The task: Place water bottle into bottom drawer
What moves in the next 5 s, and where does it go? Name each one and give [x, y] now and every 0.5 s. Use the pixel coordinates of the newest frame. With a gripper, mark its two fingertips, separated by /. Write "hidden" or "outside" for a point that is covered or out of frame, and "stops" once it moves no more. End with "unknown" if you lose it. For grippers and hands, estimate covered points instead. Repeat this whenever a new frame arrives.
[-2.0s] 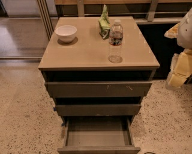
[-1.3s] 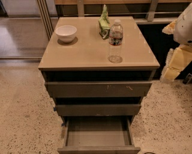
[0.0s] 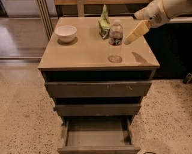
clear plastic water bottle: [116, 42] [116, 42] [116, 42] [116, 42] [115, 42] [115, 42] [115, 42] [115, 45] [116, 49] [117, 54] [116, 61]
robot gripper with yellow fingers: [126, 42]/[135, 14] [124, 43]/[132, 15] [118, 44]/[127, 16] [113, 44]/[122, 17] [110, 45]/[118, 22] [108, 45]/[114, 28] [108, 44]/[112, 33] [108, 47]/[112, 35] [109, 51]/[113, 38] [110, 57]/[114, 44] [110, 64]/[114, 51]

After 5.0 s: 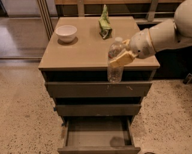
clear plastic water bottle: [116, 61] [118, 89] [120, 116] [119, 118] [117, 122] [115, 128] [112, 131] [112, 133] [109, 133] [108, 134] [107, 134]
robot gripper with yellow fingers: [110, 64]/[114, 51] [112, 92]/[115, 79] [115, 120]/[117, 108] [114, 122]/[117, 110] [112, 127]/[115, 114] [110, 133]/[111, 120] [108, 137]/[109, 125] [108, 138]/[108, 126] [106, 138]/[106, 127] [105, 137]/[104, 127] [104, 136]/[103, 126]

